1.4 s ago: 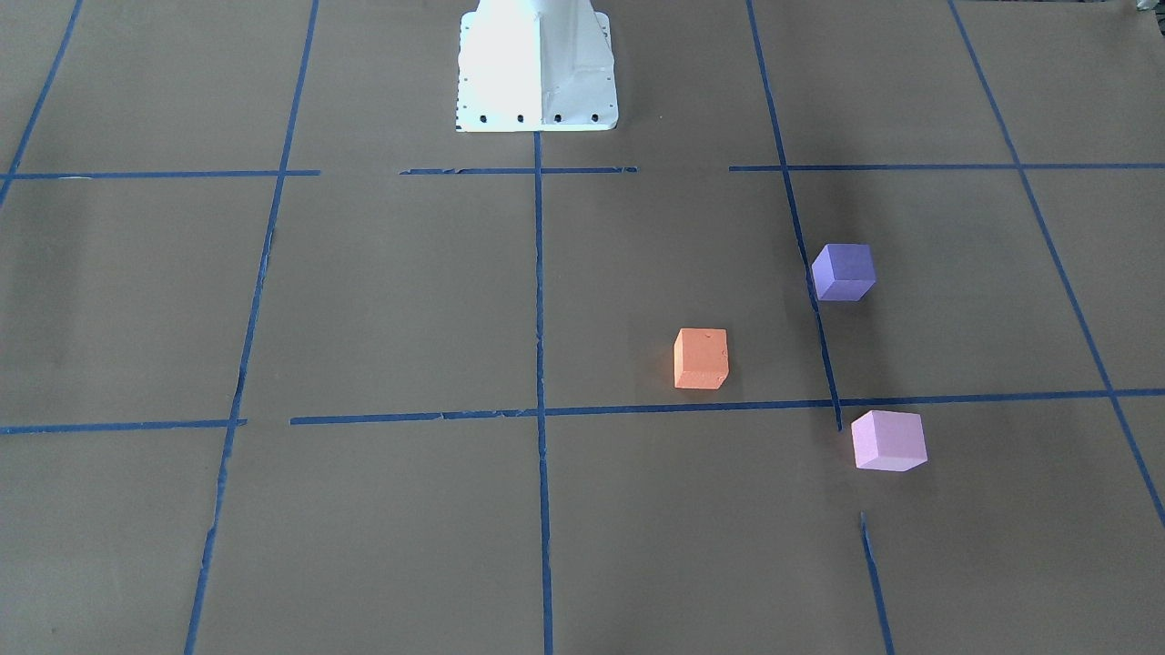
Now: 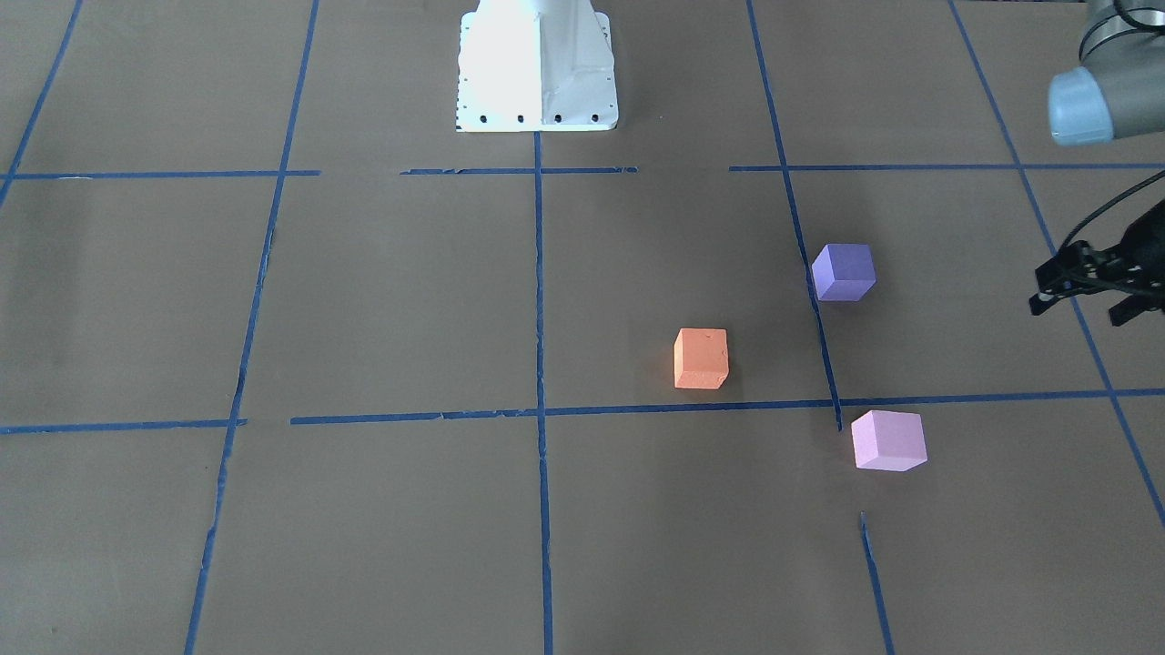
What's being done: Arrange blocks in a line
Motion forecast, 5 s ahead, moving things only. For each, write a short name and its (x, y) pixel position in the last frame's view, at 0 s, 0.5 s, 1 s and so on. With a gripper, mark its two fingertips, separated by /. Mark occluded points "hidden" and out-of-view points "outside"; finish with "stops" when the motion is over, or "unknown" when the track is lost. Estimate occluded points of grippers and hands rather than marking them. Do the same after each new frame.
orange block: (701, 358) (701, 358) (701, 358) (701, 359) (701, 360) (734, 358) (819, 352) (862, 349) stops
robot's left gripper: (1111, 318)/(1037, 307) (850, 328)/(784, 315) (758, 341)/(691, 331) (736, 358)/(671, 354) (725, 355)/(667, 352) (735, 354)/(697, 351) (854, 345)/(816, 344) (876, 344)/(838, 343) (902, 341)/(840, 340) (1024, 337)/(950, 330) outside/(1143, 290)

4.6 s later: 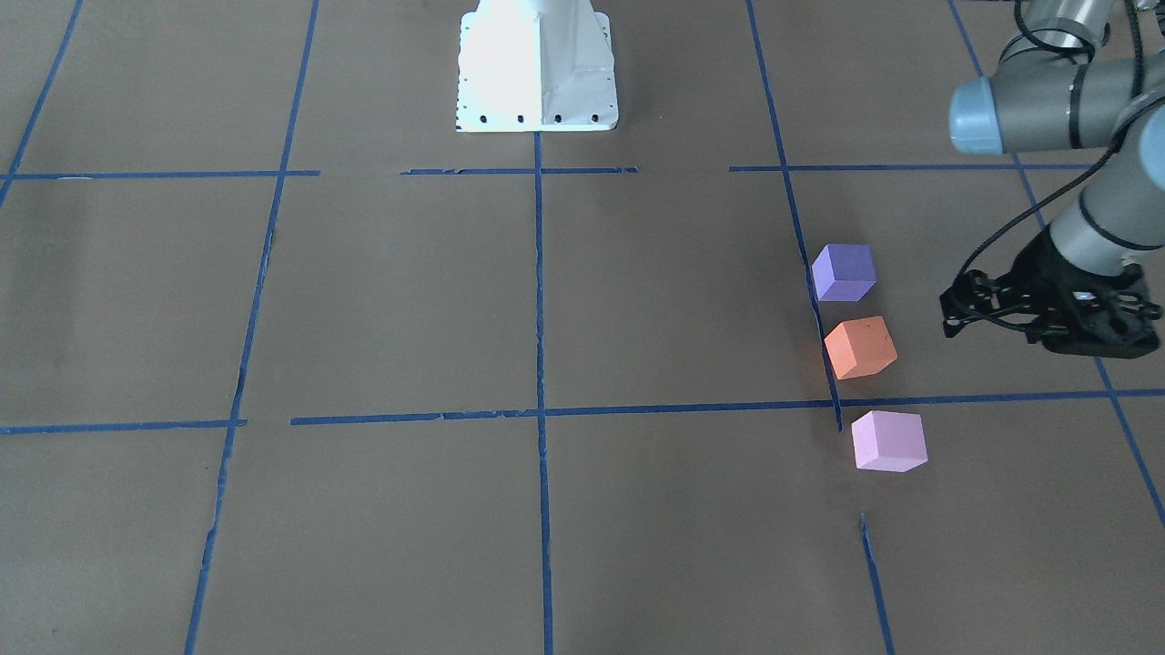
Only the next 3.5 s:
robot's left gripper: (1073, 335)/(994, 326) outside outside outside outside stops

